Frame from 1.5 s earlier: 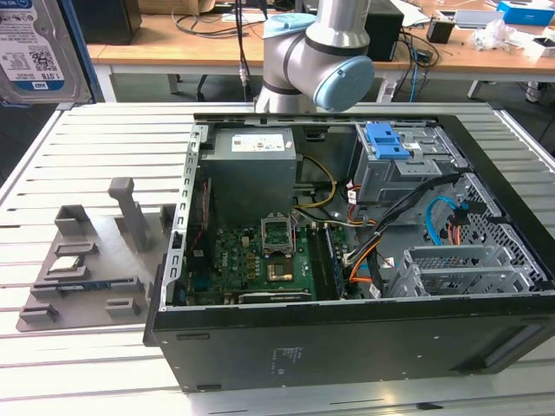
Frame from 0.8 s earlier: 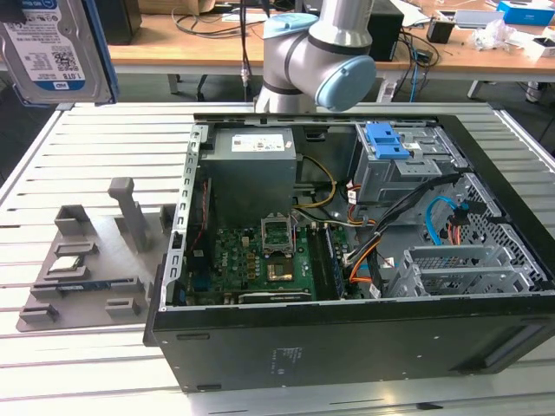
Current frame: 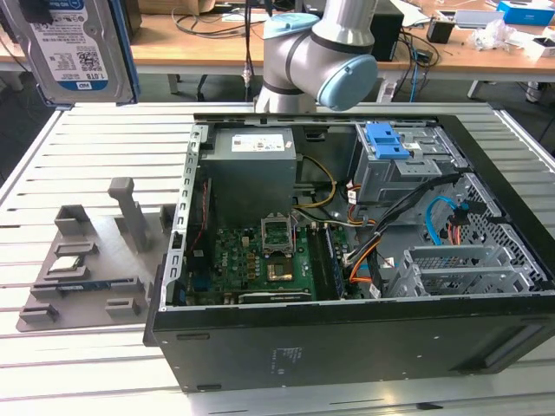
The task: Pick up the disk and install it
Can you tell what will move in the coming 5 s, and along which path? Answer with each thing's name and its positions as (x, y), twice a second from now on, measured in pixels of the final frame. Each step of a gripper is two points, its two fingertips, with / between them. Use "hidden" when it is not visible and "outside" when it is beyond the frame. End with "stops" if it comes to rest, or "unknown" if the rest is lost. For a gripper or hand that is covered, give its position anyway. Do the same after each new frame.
hard disk in blue caddy: (75, 38) (93, 38) (111, 38) (129, 38) (146, 38) (171, 38) (197, 38) (224, 38) (248, 38) (263, 38) (278, 39)
gripper: (52, 12)/(42, 21) (73, 13)/(65, 21) (92, 13)/(84, 21) (108, 13)/(101, 21) (124, 13)/(118, 21) (147, 14)/(143, 22) (189, 14)/(186, 22) (218, 15)/(217, 23) (229, 15)/(228, 23) (245, 15)/(246, 23) (261, 15)/(262, 23)

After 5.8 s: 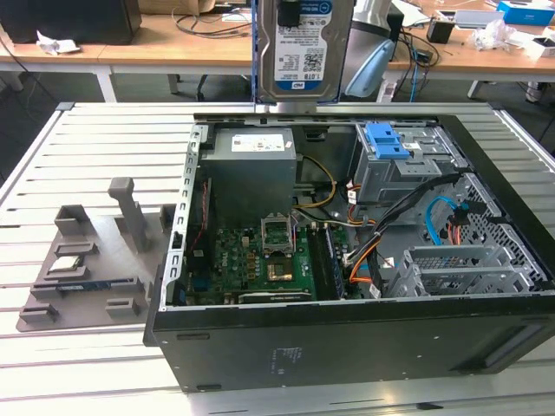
hard disk in blue caddy: (303, 39) (315, 39) (326, 39) (338, 40) (350, 40) (354, 44) (357, 50) (360, 55) (362, 59) (364, 62) (366, 66)
gripper: (282, 16)/(285, 24) (298, 16)/(301, 24) (319, 17)/(323, 25) (330, 17)/(335, 25) (330, 17)/(335, 25) (333, 23)/(338, 31) (335, 29)/(340, 38) (336, 34)/(342, 43) (338, 39)/(344, 49) (339, 43)/(345, 53) (340, 47)/(346, 57)

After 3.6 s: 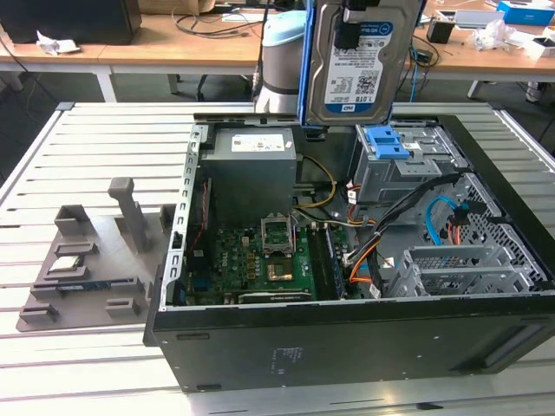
hard disk in blue caddy: (361, 56) (363, 60) (364, 63) (366, 66) (368, 70) (370, 73) (372, 77) (375, 81) (377, 84) (379, 87) (380, 90)
gripper: (337, 35)/(342, 45) (338, 40)/(344, 49) (339, 43)/(345, 53) (341, 47)/(347, 58) (342, 51)/(348, 62) (343, 54)/(349, 66) (345, 59)/(352, 71) (346, 63)/(353, 75) (348, 66)/(355, 79) (349, 71)/(356, 84) (350, 73)/(358, 87)

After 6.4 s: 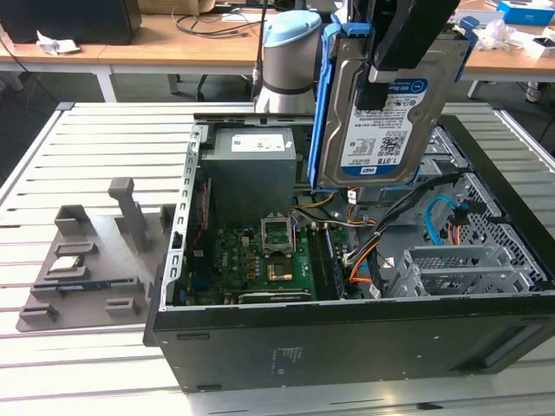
hard disk in blue caddy: (388, 107) (392, 112) (395, 120) (400, 128) (404, 136) (407, 143) (411, 151) (412, 163) (419, 166) (431, 169) (436, 172)
gripper: (357, 90)/(365, 105) (359, 96)/(368, 112) (362, 102)/(371, 119) (365, 109)/(374, 127) (369, 118)/(379, 137) (373, 127)/(383, 147) (374, 131)/(384, 153) (376, 143)/(386, 165) (384, 145)/(394, 168) (394, 148)/(405, 170) (399, 150)/(410, 173)

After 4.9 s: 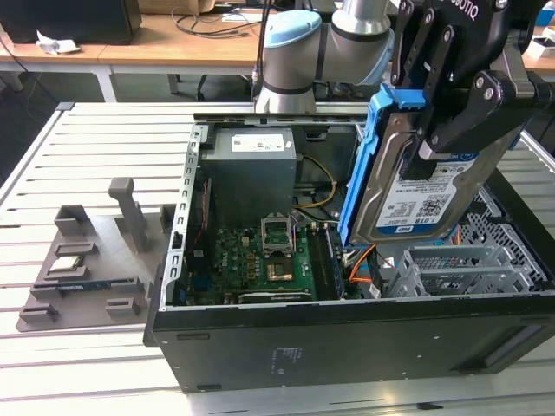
hard disk in blue caddy: (435, 172) (438, 173) (440, 174) (441, 176) (441, 179) (441, 182) (442, 184) (443, 186) (444, 190) (449, 193) (455, 195)
gripper: (398, 150)/(409, 172) (401, 152)/(412, 174) (402, 153)/(413, 175) (403, 154)/(415, 176) (405, 155)/(416, 177) (406, 159)/(418, 181) (407, 162)/(419, 184) (408, 163)/(420, 186) (410, 166)/(422, 188) (411, 171)/(423, 193) (415, 176)/(426, 198)

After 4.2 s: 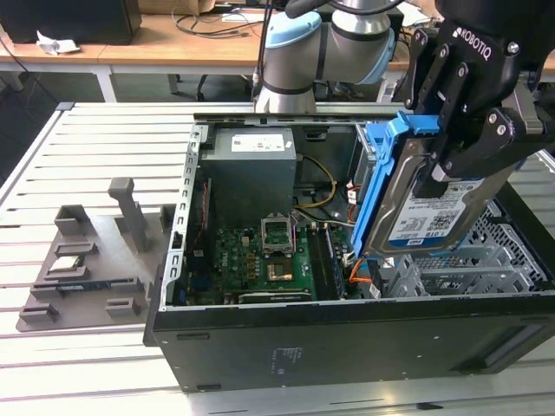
hard disk in blue caddy: (445, 192) (451, 193) (457, 195) (463, 197) (469, 199) (476, 199) (483, 199) (490, 200) (497, 200) (504, 201) (512, 201)
gripper: (411, 168)/(422, 190) (412, 174)/(423, 196) (418, 176)/(429, 198) (426, 178)/(438, 200) (435, 178)/(447, 200) (443, 178)/(455, 199) (449, 178)/(462, 200) (455, 178)/(469, 200) (462, 179)/(476, 200) (470, 180)/(485, 202) (480, 181)/(495, 202)

